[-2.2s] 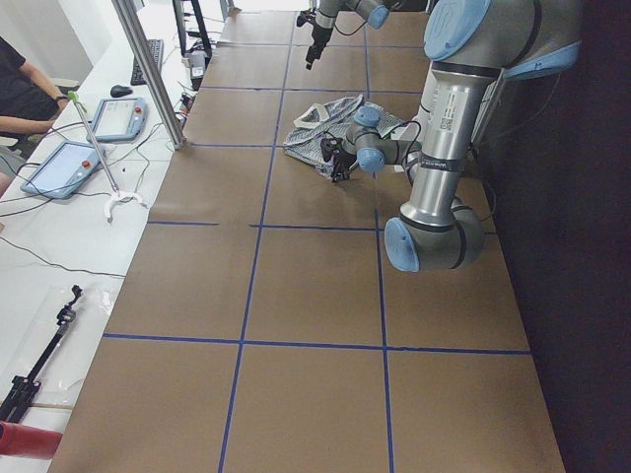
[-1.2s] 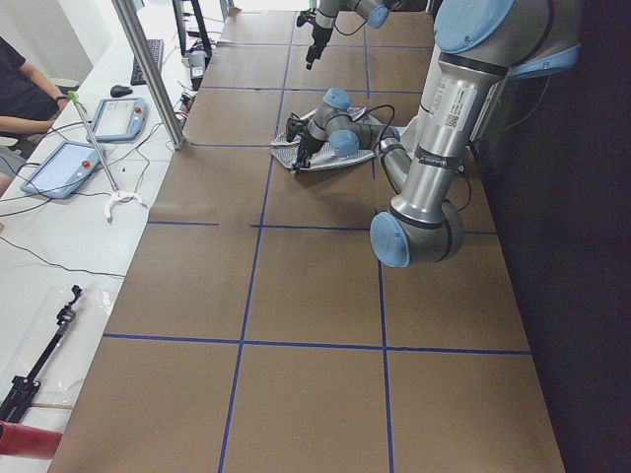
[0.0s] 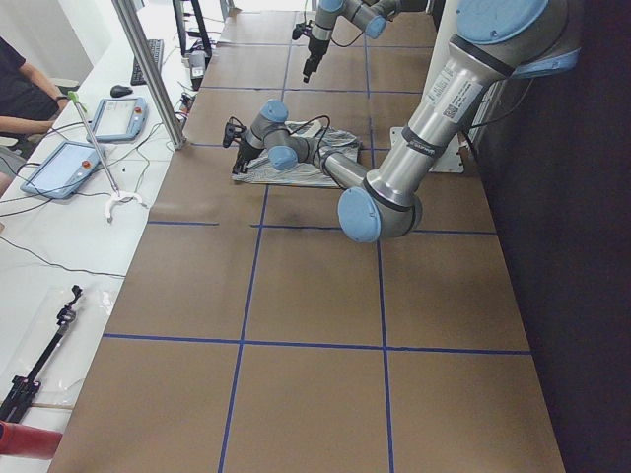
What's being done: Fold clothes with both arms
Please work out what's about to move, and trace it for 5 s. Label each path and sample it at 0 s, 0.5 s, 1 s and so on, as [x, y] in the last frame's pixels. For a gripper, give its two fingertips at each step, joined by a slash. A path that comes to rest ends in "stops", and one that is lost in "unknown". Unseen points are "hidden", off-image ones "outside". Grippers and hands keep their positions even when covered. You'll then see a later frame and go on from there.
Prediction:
robot's left gripper: [236, 175]/[236, 171] [251, 173]/[252, 169] [255, 174]/[256, 169] stops
robot's right gripper: [307, 85]/[314, 75] [321, 116]/[325, 104] [339, 140]/[340, 126] [345, 149]/[345, 133] [348, 144]/[346, 128] [342, 128]/[339, 113] [336, 131]/[332, 116] [332, 148]/[329, 131] [333, 149]/[330, 132] [330, 143]/[327, 127] [324, 127]/[320, 111]

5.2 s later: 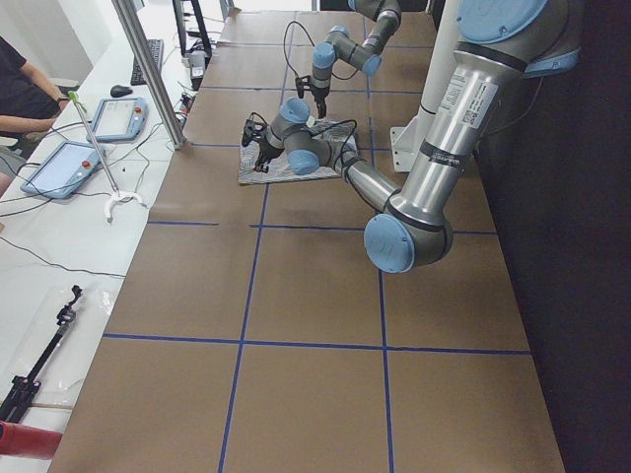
robot's right gripper: [322, 120]/[318, 104] [318, 117]/[313, 101] [302, 137]/[300, 121] [299, 142]/[297, 126] [296, 135]/[293, 119] [290, 120]/[286, 104] [301, 116]/[303, 102] [325, 124]/[334, 115] [334, 127]/[343, 120] [340, 129]/[347, 124] [343, 129]/[346, 126]

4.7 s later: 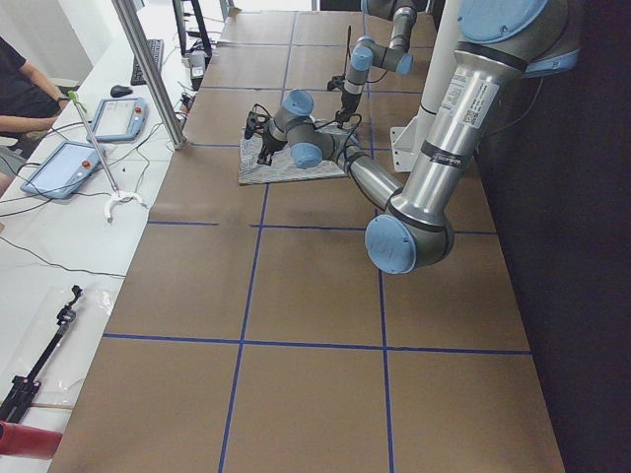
robot's left gripper: [260, 164]/[261, 159] [260, 164]/[261, 159] [266, 162]/[267, 156] [320, 158]/[318, 150] [357, 176]/[353, 167] [367, 182]/[363, 174] [368, 181]/[365, 173] [366, 176]/[366, 176] [369, 157]/[369, 157] [344, 134]/[344, 133] [307, 142]/[307, 142]
robot's right gripper: [341, 130]/[348, 124] [344, 128]/[345, 127] [346, 127]/[346, 126] [356, 121]/[356, 121] [357, 121]/[357, 120] [357, 121]/[357, 120] [357, 121]/[357, 120] [357, 121]/[358, 121] [364, 118]/[364, 117] [344, 103]/[345, 103] [304, 101]/[304, 101]

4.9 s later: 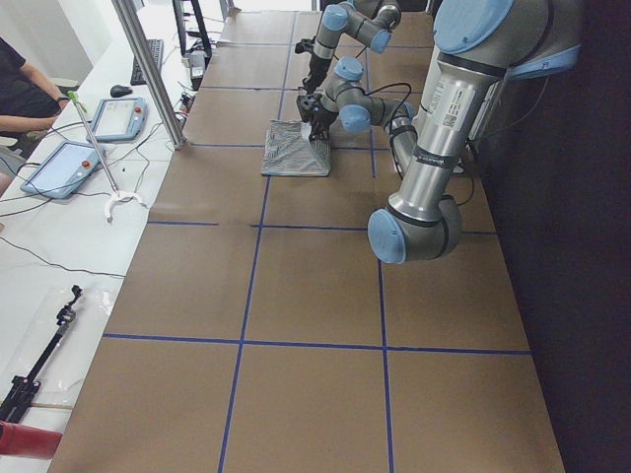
striped shirt: [298, 145] [293, 146] [289, 147] [287, 146] [286, 145] [282, 145] [278, 144] stops
robot's left gripper: [310, 141]/[310, 141] [290, 150]/[290, 150] [261, 161]/[261, 161] [249, 158]/[249, 152] [279, 154]/[279, 154] [279, 154]/[279, 154] [247, 146]/[247, 146] [234, 140]/[234, 140] [240, 152]/[240, 152] [244, 155]/[244, 155] [245, 163]/[245, 163]
robot's right gripper: [308, 100]/[308, 100] [281, 112]/[282, 112] [265, 119]/[266, 119] [249, 117]/[256, 114] [249, 108]/[263, 103] [256, 105]/[269, 100] [261, 103]/[274, 97] [267, 110]/[279, 104] [268, 127]/[278, 122] [266, 137]/[266, 137] [249, 123]/[249, 123]

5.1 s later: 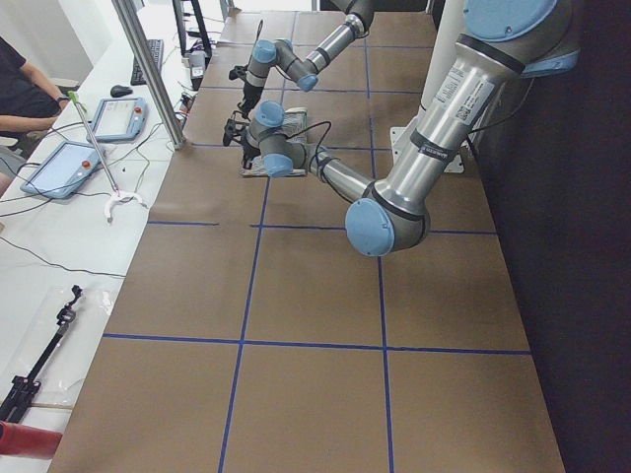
robot's left gripper: [245, 164]/[245, 164] [236, 189]/[236, 189] [214, 235]/[214, 235] [191, 293]/[196, 286] [240, 311]/[250, 285] [271, 319]/[281, 283] [278, 323]/[288, 287] stops
robot's right gripper: [246, 120]/[246, 120] [244, 90]/[244, 90] [255, 48]/[260, 43] [280, 12]/[281, 4] [298, 2]/outside [303, 6]/outside [306, 10]/[304, 3] [307, 15]/[306, 8] [308, 22]/[306, 14] stops

